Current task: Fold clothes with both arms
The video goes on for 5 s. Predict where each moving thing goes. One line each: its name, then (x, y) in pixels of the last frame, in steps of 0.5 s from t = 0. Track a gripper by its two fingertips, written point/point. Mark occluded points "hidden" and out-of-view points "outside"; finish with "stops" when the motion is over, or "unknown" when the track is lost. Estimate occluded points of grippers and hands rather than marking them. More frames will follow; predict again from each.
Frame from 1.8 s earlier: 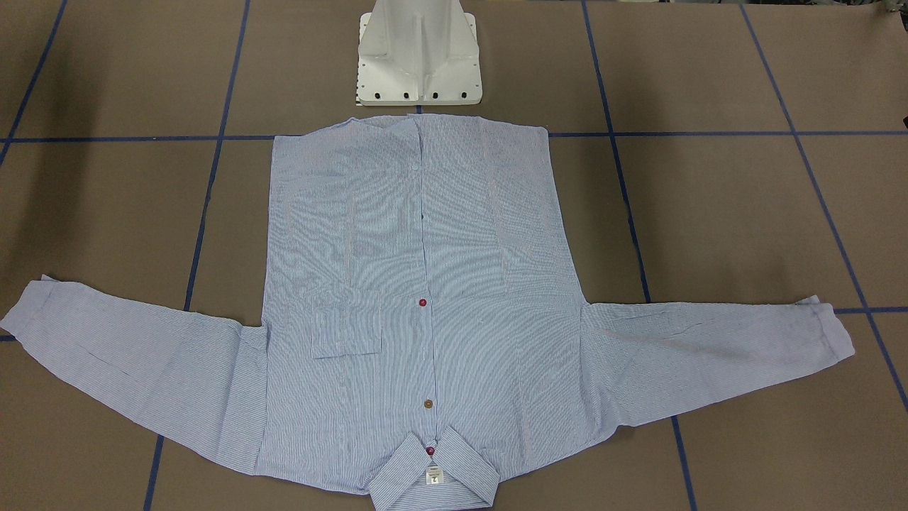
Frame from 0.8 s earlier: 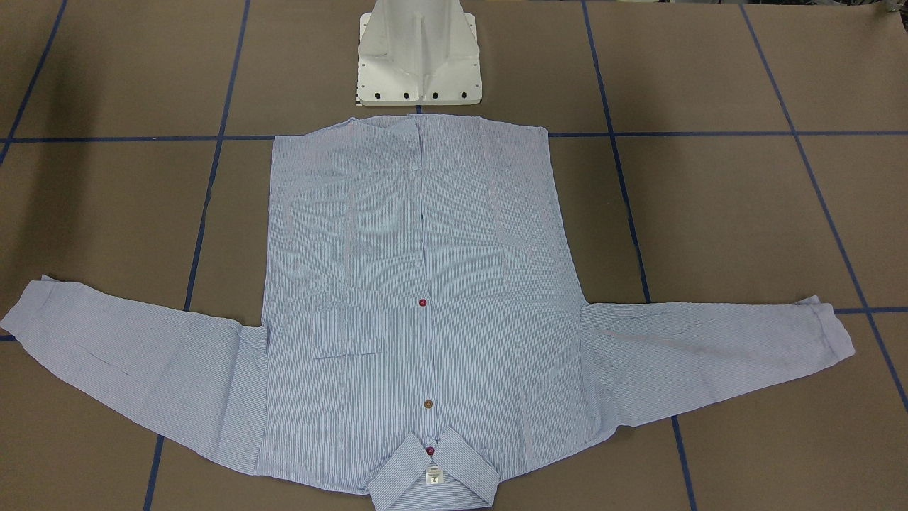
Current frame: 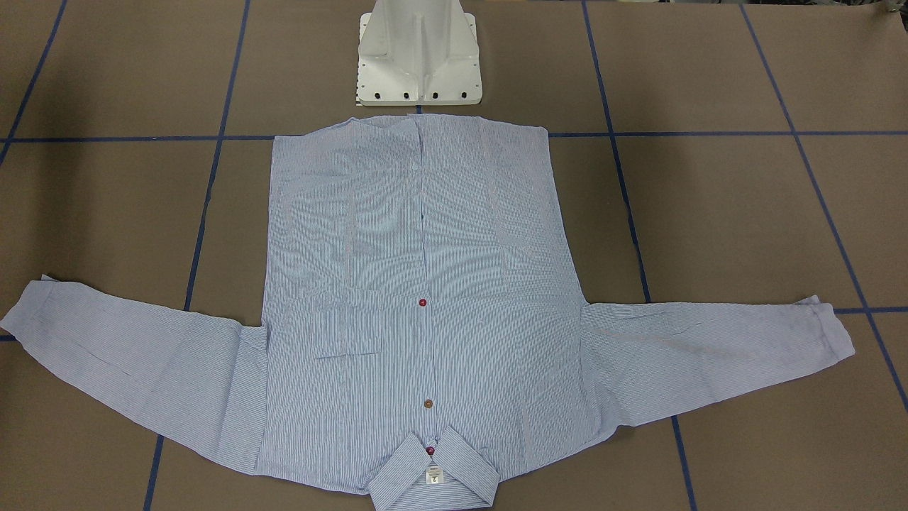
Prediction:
light blue striped shirt: (421, 321) (421, 321) (421, 321) (421, 321) (421, 321) (421, 321) (421, 321) (429, 320) (440, 318) (450, 317) (460, 315)
robot's right gripper: outside outside (24, 246)/outside (53, 267)/outside (54, 275)/(6, 298) (51, 278)/(10, 298) (40, 287)/(32, 291) (51, 285)/(51, 285) (140, 289)/(139, 289) (284, 304)/(284, 304) (394, 320)/(393, 320)

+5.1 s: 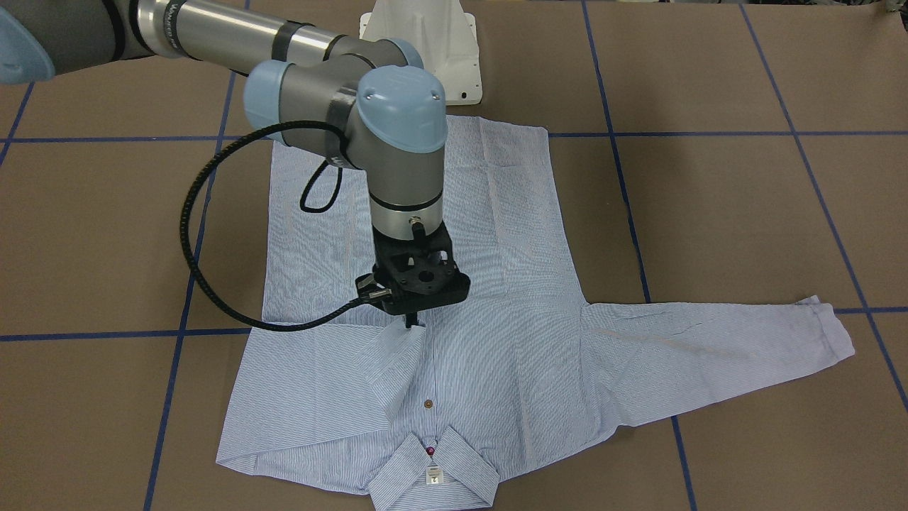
robot's right gripper: (408, 323)/(407, 323) (456, 326)/(455, 326) (480, 318)/(480, 318) (505, 315)/(500, 316) (535, 309)/(489, 316) (507, 331)/(451, 339) (488, 350)/(443, 347) (502, 350)/(457, 345) (532, 352)/(497, 348) (586, 330)/(551, 328) (597, 321)/(561, 320)

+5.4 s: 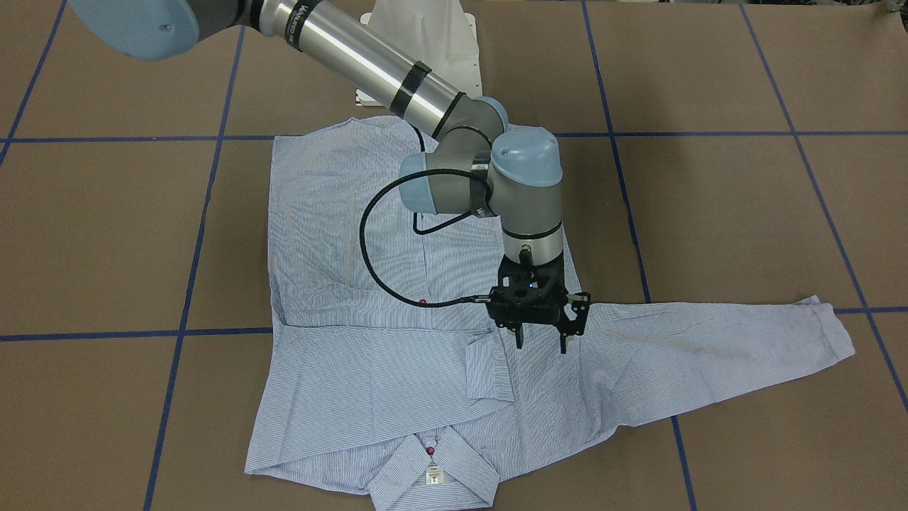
robot's left gripper: outside outside outside outside outside outside outside outside outside outside outside/(869, 315)
robot's right gripper: (561, 351)/(521, 347) (507, 369)/(471, 364) (492, 371)/(455, 366) (492, 367)/(462, 363) (495, 359)/(492, 358) (528, 342)/(526, 342) (581, 326)/(539, 324) (572, 335)/(522, 331) (530, 335)/(466, 331) (403, 321)/(333, 323) (191, 275)/(116, 288)

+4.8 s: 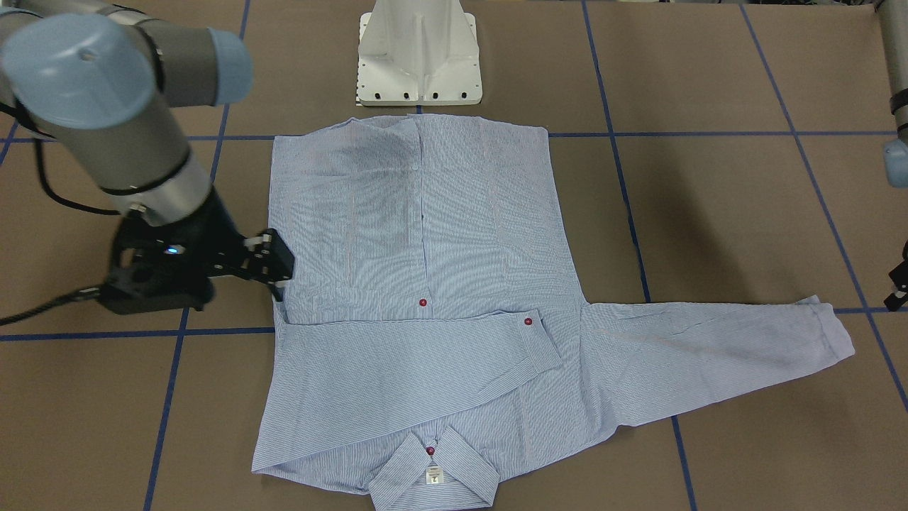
light blue striped shirt: (468, 312) (468, 312) (468, 312) (468, 312) (468, 312) (468, 312) (467, 312) (466, 312) (464, 312) (443, 311) (432, 308)
robot's left gripper: outside/(888, 309) (894, 328)/(844, 320) (852, 320)/(810, 314) (842, 305)/(808, 300) (830, 303)/(811, 300) (825, 307)/(810, 305) (813, 306)/(813, 306) (784, 302)/(784, 302) (746, 302)/(745, 302) (639, 295)/(638, 295) (524, 288)/(524, 288)
robot's right gripper: (272, 295)/(199, 304) (109, 249)/(31, 266) (90, 240)/(12, 258) stops

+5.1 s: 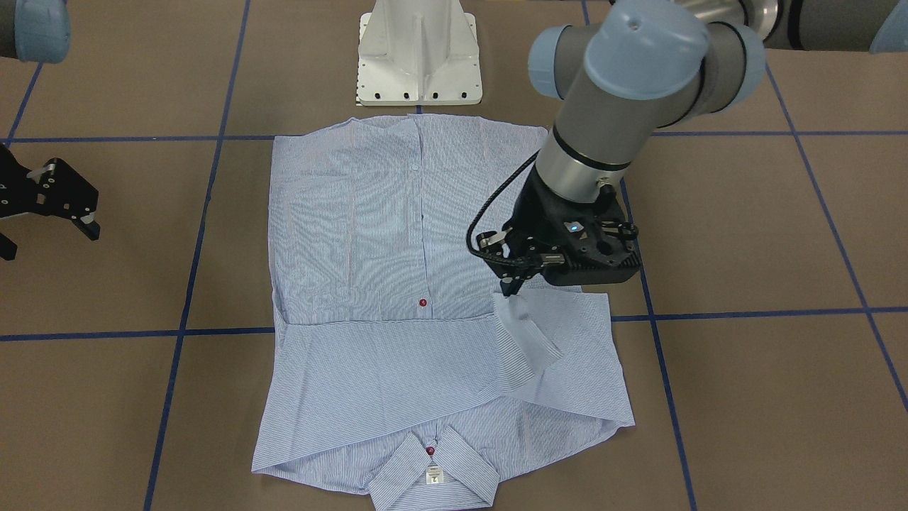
robot's left gripper: (508, 290)/(507, 290) (430, 298)/(429, 299) (377, 301)/(376, 301) (347, 285)/(320, 288) (348, 260)/(290, 258) (429, 238)/(376, 230) (540, 186)/(492, 172) (593, 161)/(549, 149) (577, 150)/(539, 143) (559, 148)/(538, 145) (552, 140)/(531, 137)
robot's right gripper: (95, 236)/(18, 254) (95, 236)/(18, 254) (95, 236)/(18, 254) (96, 237)/(20, 255) (143, 234)/(73, 248) (241, 219)/(180, 225) (293, 169)/(241, 169) (298, 140)/(250, 141) (297, 135)/(250, 137) stops

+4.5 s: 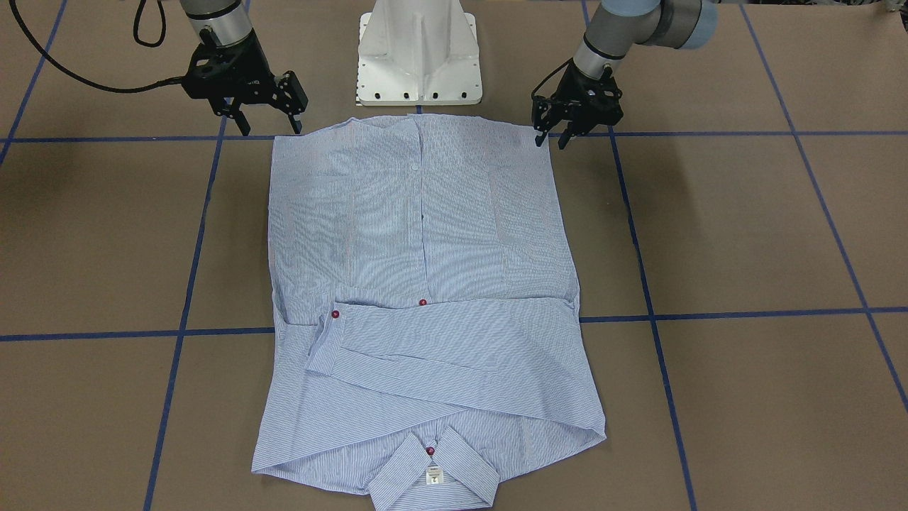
robot's left gripper: (559, 148)/(537, 145) (551, 139)/(531, 136) (550, 138)/(532, 136) (547, 139)/(536, 137) (541, 137)/(540, 137) (539, 134)/(538, 134) (539, 134)/(539, 134) (540, 130)/(539, 130) (540, 129)/(540, 129) (540, 129)/(540, 129) (536, 109)/(536, 109)
robot's right gripper: (298, 133)/(250, 135) (298, 132)/(251, 134) (299, 130)/(251, 133) (299, 130)/(251, 132) (294, 129)/(247, 131) (274, 131)/(231, 133) (282, 140)/(251, 141) (287, 142)/(264, 142) (289, 138)/(272, 139) (282, 137)/(282, 137) (290, 114)/(290, 114)

